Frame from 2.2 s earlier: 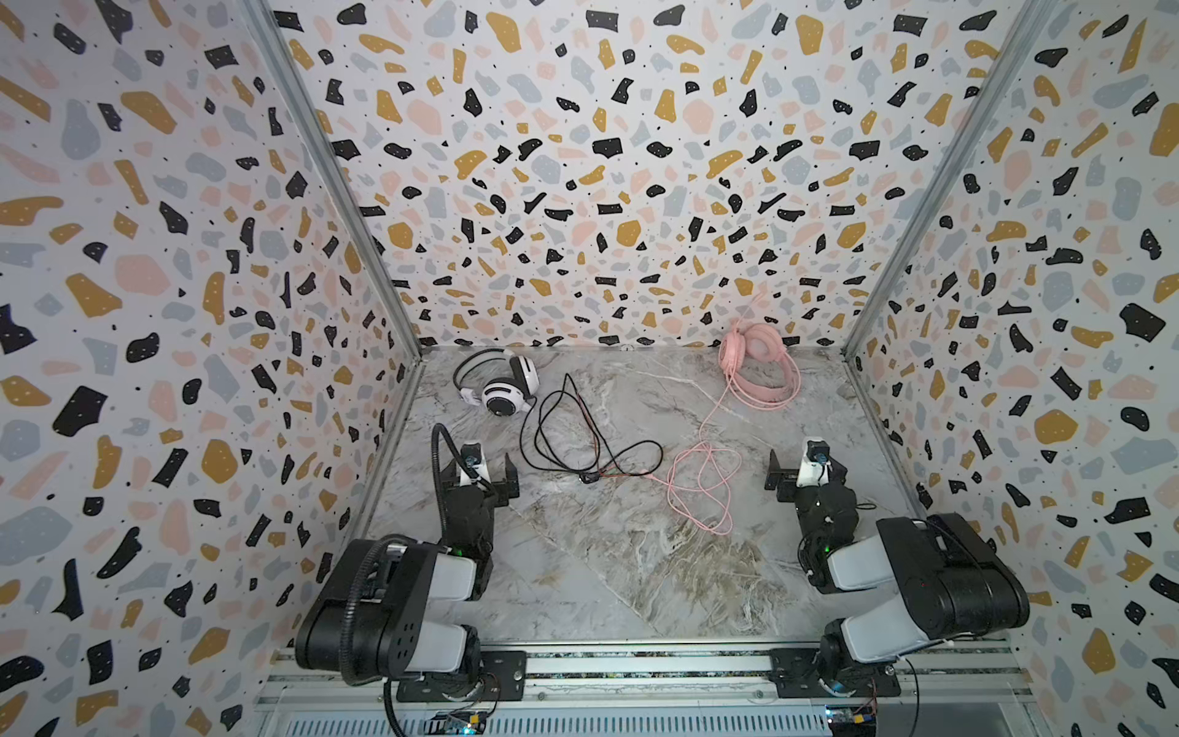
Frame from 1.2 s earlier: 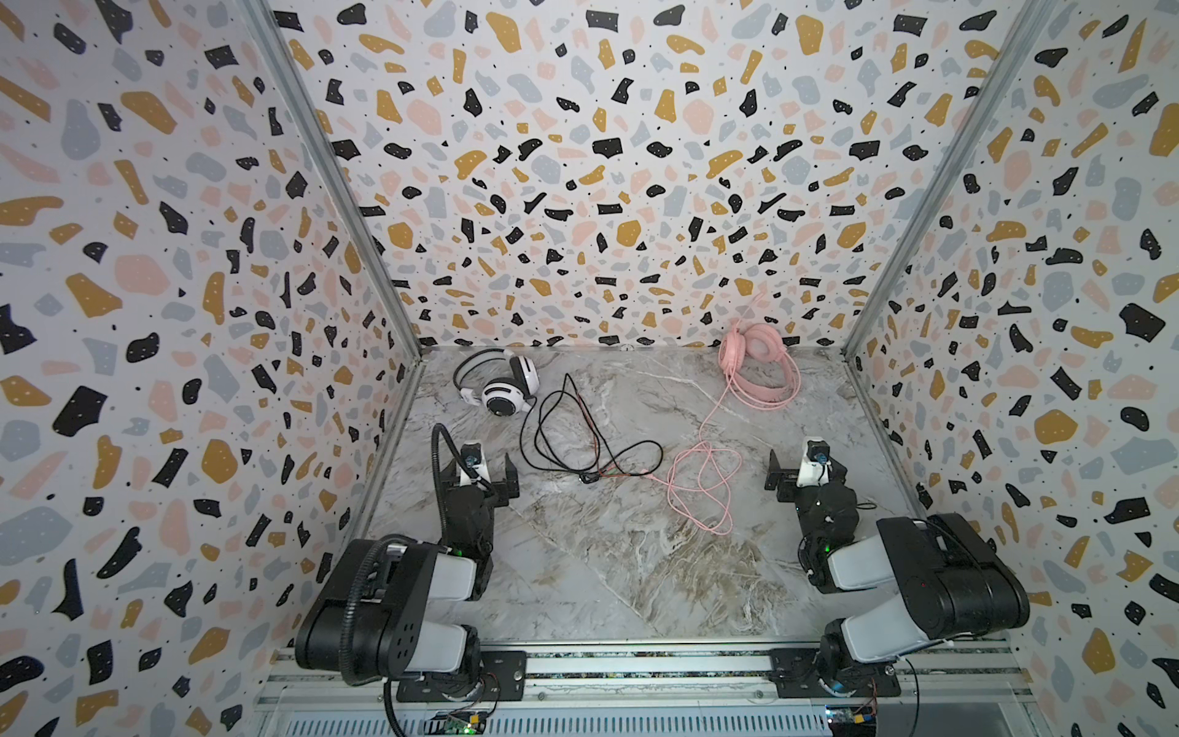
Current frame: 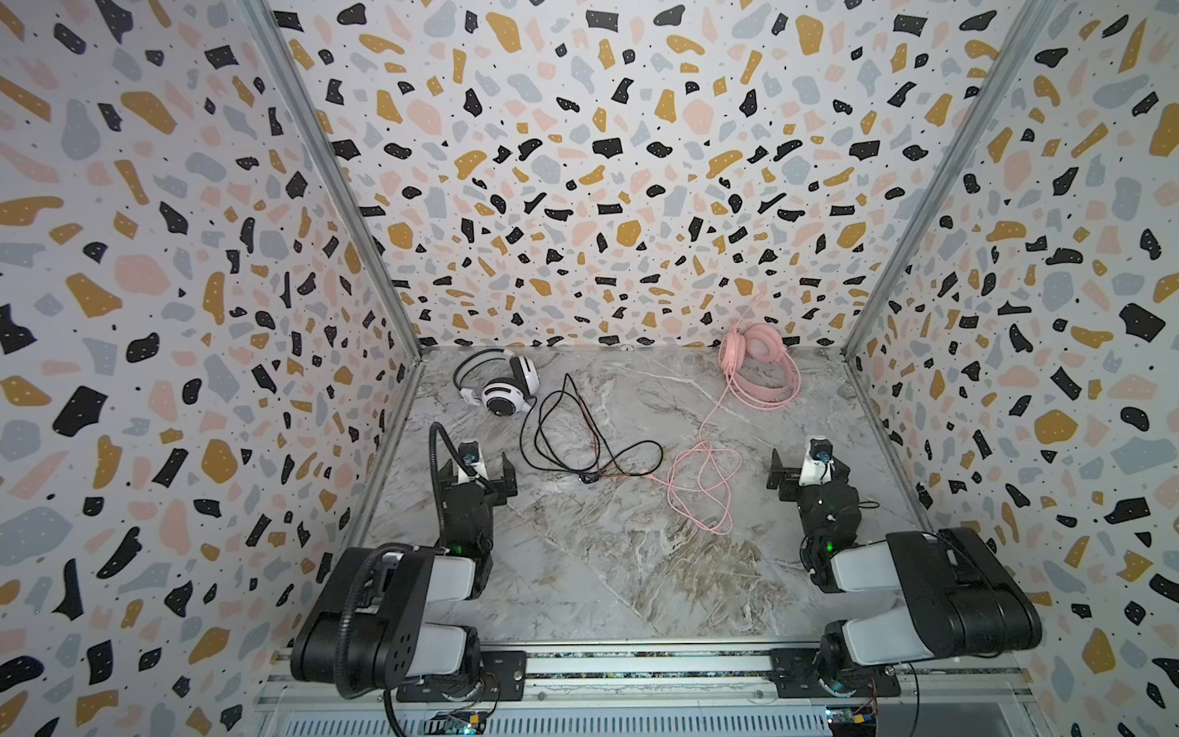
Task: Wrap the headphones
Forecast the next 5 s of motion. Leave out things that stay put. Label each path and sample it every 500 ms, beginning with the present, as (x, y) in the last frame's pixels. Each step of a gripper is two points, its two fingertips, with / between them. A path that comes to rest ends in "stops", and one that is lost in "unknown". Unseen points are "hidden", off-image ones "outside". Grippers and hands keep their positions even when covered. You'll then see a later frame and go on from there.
pink headphones with cable: (757, 363) (757, 363) (757, 363) (757, 363) (751, 368) (750, 384) (752, 405) (686, 426) (663, 437) (649, 454) (638, 464)
robot's left gripper: (453, 461)/(502, 456) (436, 414)/(486, 398) (459, 435)/(507, 420) (472, 469)/(520, 460) (475, 468)/(523, 459) (476, 467)/(523, 458) (487, 460)/(532, 452) (556, 425)/(597, 434) (598, 403)/(635, 441) (621, 401)/(651, 448) (622, 396)/(651, 440)
robot's right gripper: (777, 449)/(824, 451) (801, 399)/(844, 410) (786, 385)/(813, 407) (784, 370)/(802, 392) (782, 381)/(791, 390) (794, 384)/(795, 385) (795, 387)/(797, 387) (722, 408)/(723, 407) (689, 406)/(691, 405) (677, 423)/(678, 422) (662, 429)/(663, 428)

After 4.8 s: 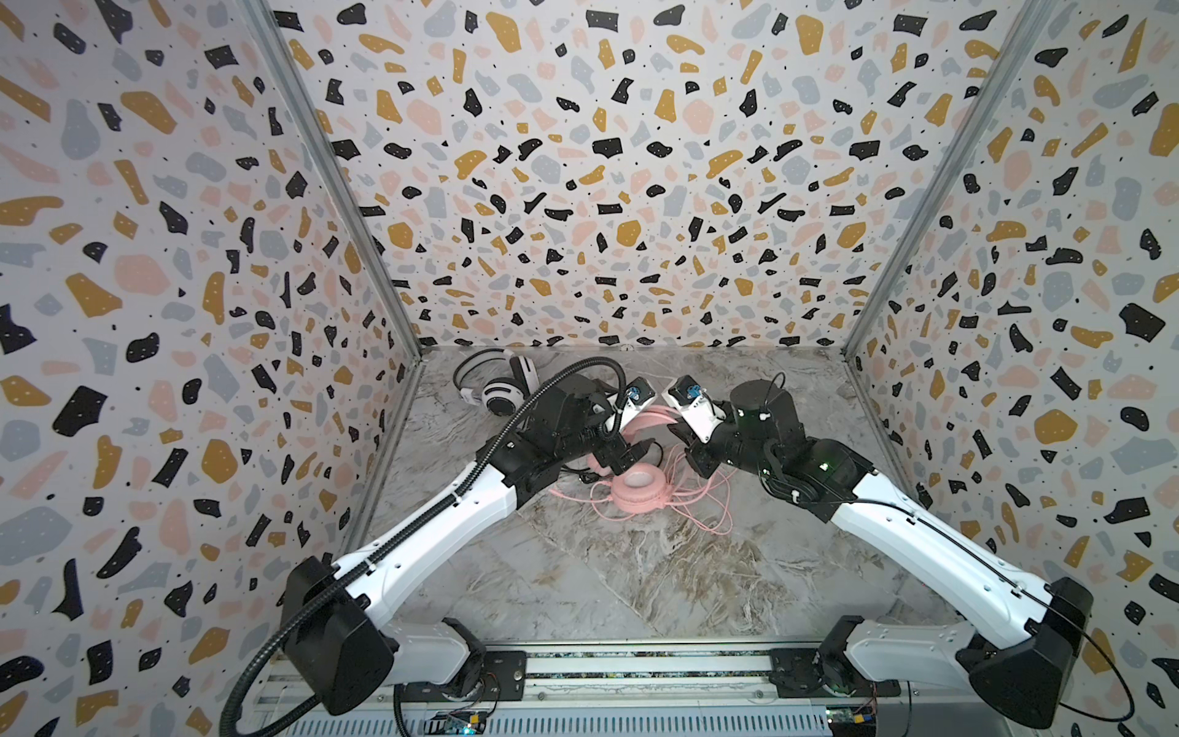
pink headphones with cable: (641, 462) (633, 466) (631, 471) (623, 450) (601, 415) (589, 404) (588, 402) (597, 410) (602, 409) (618, 416) (629, 425)
robot's left gripper: (624, 396)/(654, 442) (623, 403)/(644, 433) (633, 425)/(634, 427) (610, 416)/(612, 417) (557, 397)/(559, 396) (548, 399)/(550, 398) (549, 397)/(551, 396) (566, 430)/(588, 424) (536, 424)/(585, 432) (540, 428)/(586, 453) (559, 395)/(601, 427)
robot's right gripper: (666, 427)/(667, 426) (652, 435)/(653, 433) (649, 429)/(651, 428) (639, 418)/(678, 390) (663, 401)/(706, 386) (615, 417)/(653, 410) (595, 411)/(629, 412) (625, 418)/(639, 416) (641, 403)/(654, 398) (668, 414)/(681, 409) (669, 417)/(682, 410)

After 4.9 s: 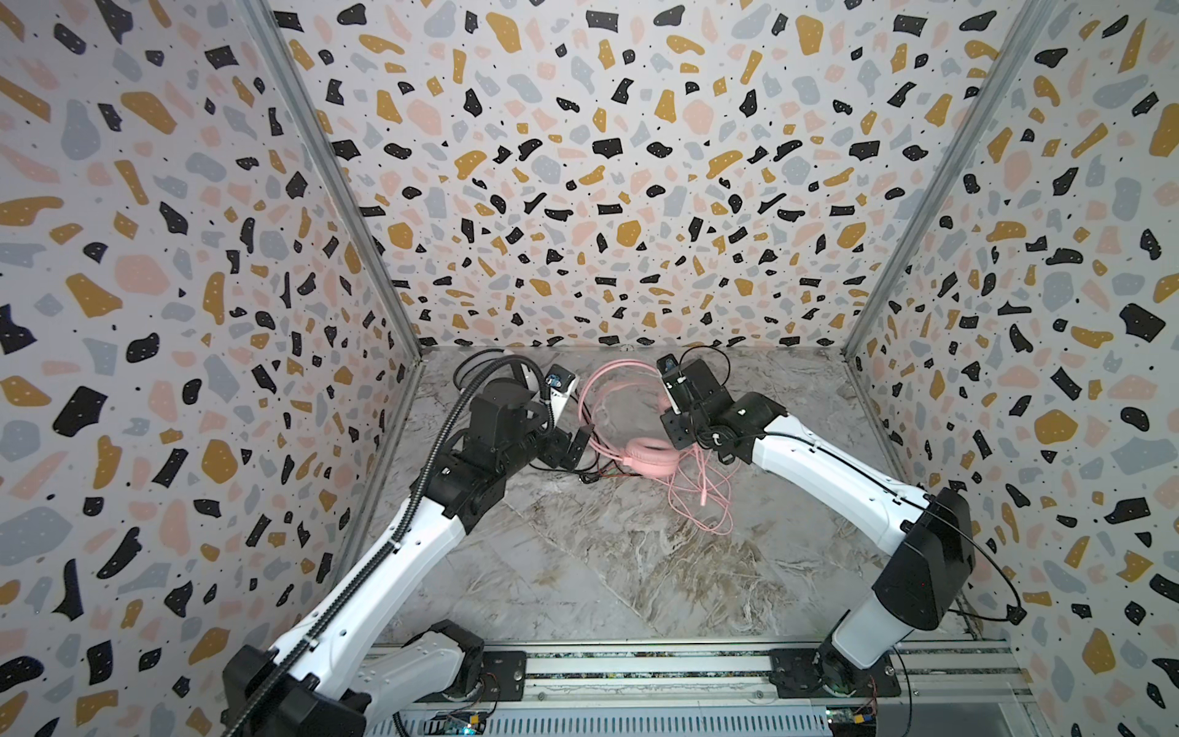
pink headphones with cable: (632, 422) (621, 435) (608, 448) (606, 448) (603, 451) (611, 456) (602, 454) (591, 453) (582, 435) (583, 380) (584, 333)
robot's left gripper: (548, 399)/(593, 429) (560, 392)/(599, 429) (552, 389)/(589, 425) (553, 395)/(583, 425) (561, 407)/(574, 418) (565, 423)/(567, 425) (582, 422)/(584, 424) (541, 432)/(543, 433) (531, 426)/(533, 426) (529, 368)/(531, 367) (535, 347)/(537, 346)
robot's right gripper: (672, 417)/(685, 411) (656, 423)/(668, 415) (641, 434)/(652, 425) (639, 436)/(650, 426) (634, 439)/(645, 430) (633, 437)/(657, 418) (671, 423)/(693, 409) (713, 394)/(737, 385) (708, 432)/(730, 426) (702, 436)/(722, 430) (696, 450)/(718, 447)

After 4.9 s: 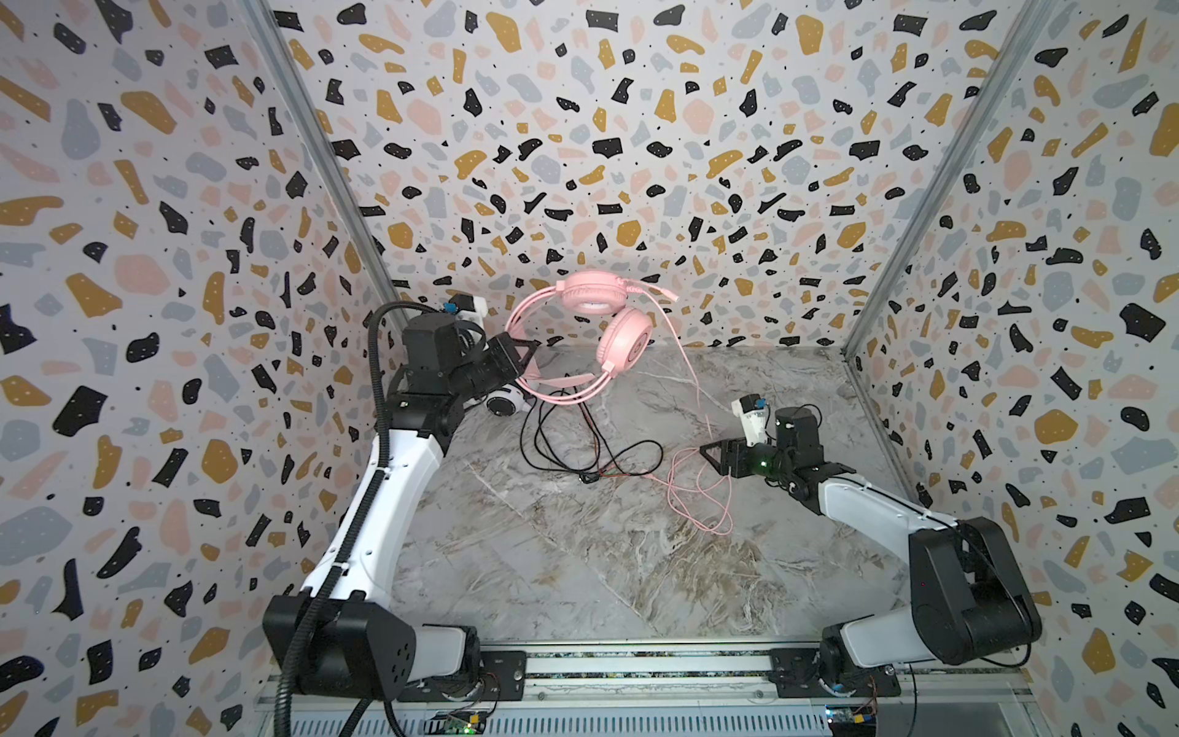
pink headphones with cable: (584, 335) (586, 322) (584, 330) (564, 321) (553, 315) (543, 311) (563, 334) (600, 386) (613, 423) (613, 430) (613, 437)
robot's left gripper: (534, 347)/(536, 346) (535, 333)/(537, 332) (530, 339)/(532, 338) (507, 335)/(509, 334) (505, 335)/(507, 333) (493, 332)/(495, 330) (508, 344)/(510, 342) (546, 388)/(549, 388) (566, 411)/(569, 411) (569, 421)/(571, 421) (557, 419)/(559, 420)
robot's right gripper: (701, 448)/(722, 445) (695, 449)/(715, 448) (699, 455)/(701, 454) (707, 459)/(718, 459) (700, 455)/(709, 454) (695, 448)/(696, 448) (676, 411)/(677, 410) (667, 421)/(668, 421) (669, 414)/(670, 414) (711, 409)/(712, 409) (722, 417)/(723, 417)

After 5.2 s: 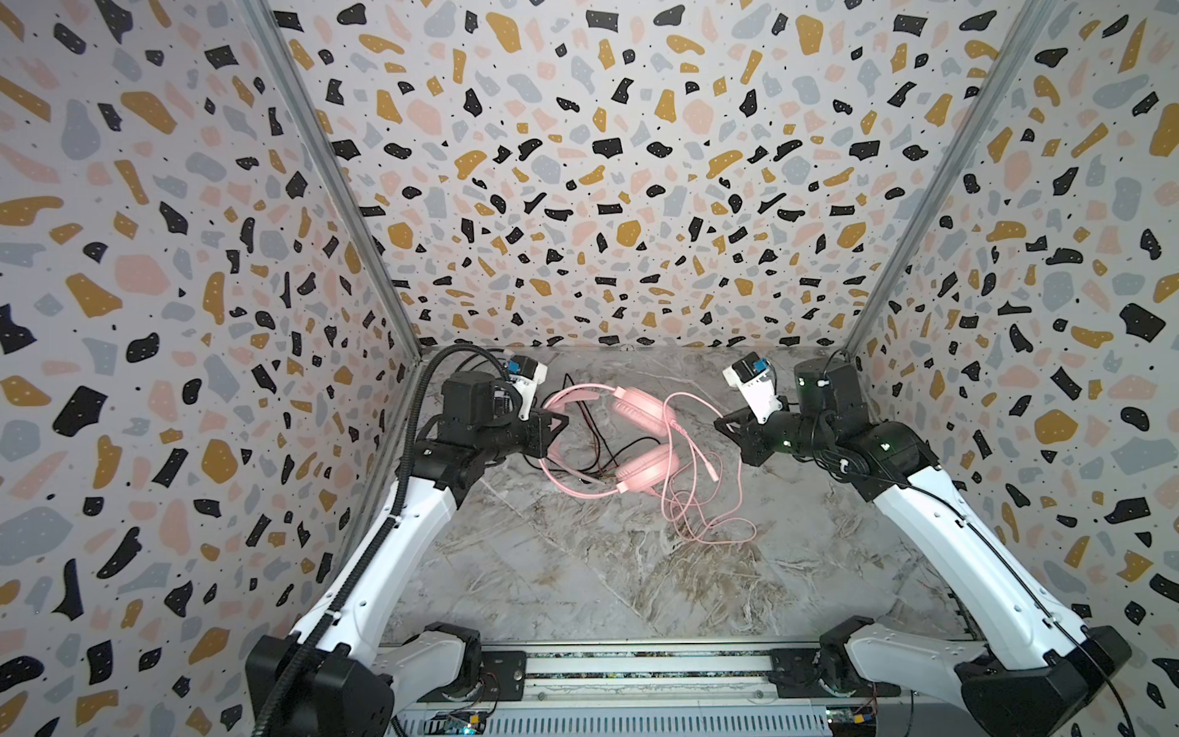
pink headphones with cable: (613, 440) (634, 455) (647, 455) (653, 427) (650, 388) (646, 372) (645, 361) (647, 350) (575, 321) (564, 322) (547, 340)
robot's left gripper: (566, 420)/(568, 421) (585, 430)/(587, 430) (600, 432)/(602, 433) (603, 401)/(605, 402) (597, 372)/(599, 373) (594, 359)/(596, 359) (592, 350)/(593, 350) (589, 340)/(590, 340) (530, 334)/(531, 333) (518, 337)/(520, 336) (497, 359)/(499, 358)
robot's right gripper: (712, 426)/(713, 425) (698, 420)/(699, 419) (690, 422)/(691, 421) (687, 429)/(688, 428) (682, 422)/(683, 422) (681, 426)/(683, 425) (665, 441)/(672, 437) (647, 464)/(651, 462) (659, 477)/(659, 477) (671, 490)/(671, 490) (672, 499)/(672, 499)

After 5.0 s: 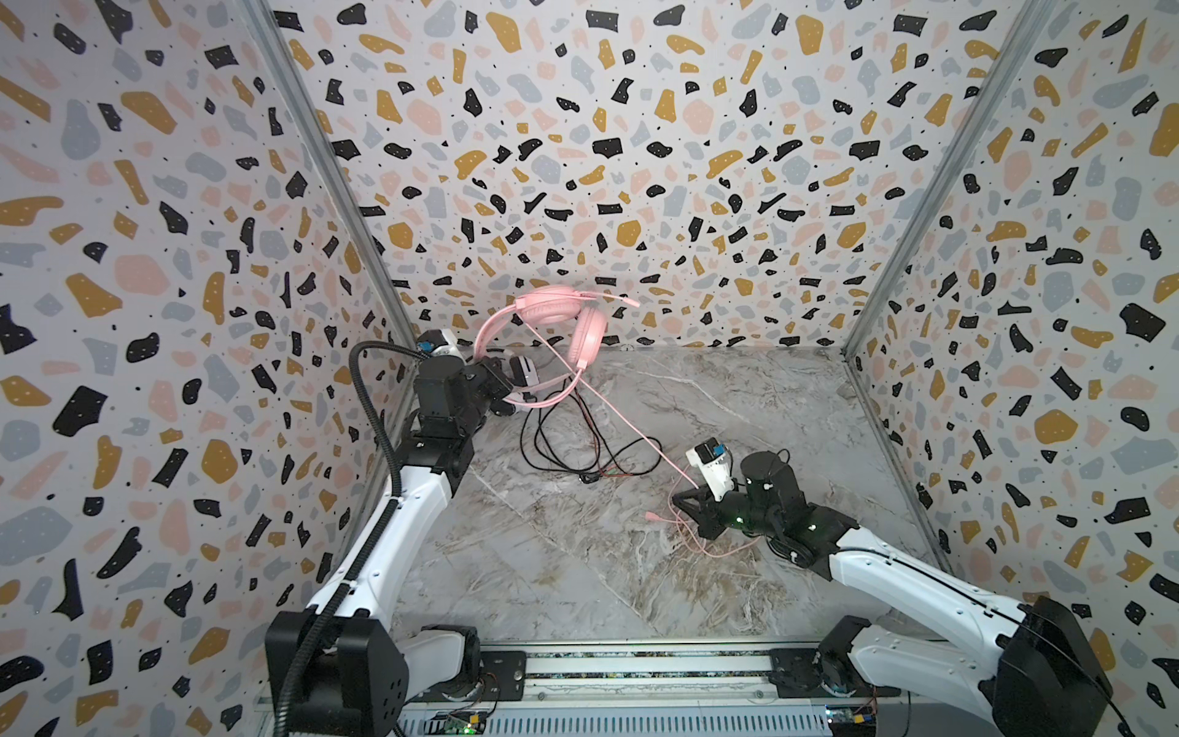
pink headphones with cable: (545, 341) (530, 362) (551, 388) (581, 415) (607, 440) (632, 465) (647, 481) (651, 488) (660, 505) stops
robot's left gripper: (495, 361)/(497, 360) (471, 393)/(473, 392) (497, 401)/(500, 400) (526, 413)/(529, 412) (562, 417)/(565, 418) (587, 431)/(590, 433) (600, 440)/(602, 442) (607, 446)/(609, 448) (624, 458)/(626, 461) stops
robot's right gripper: (671, 499)/(672, 499) (662, 502)/(662, 501) (678, 495)/(679, 494) (687, 470)/(688, 469) (706, 442)/(707, 442) (708, 428)/(709, 428) (704, 419)/(705, 418) (686, 401)/(687, 400) (696, 412)/(698, 411) (694, 416)/(697, 416) (676, 430)/(681, 428)

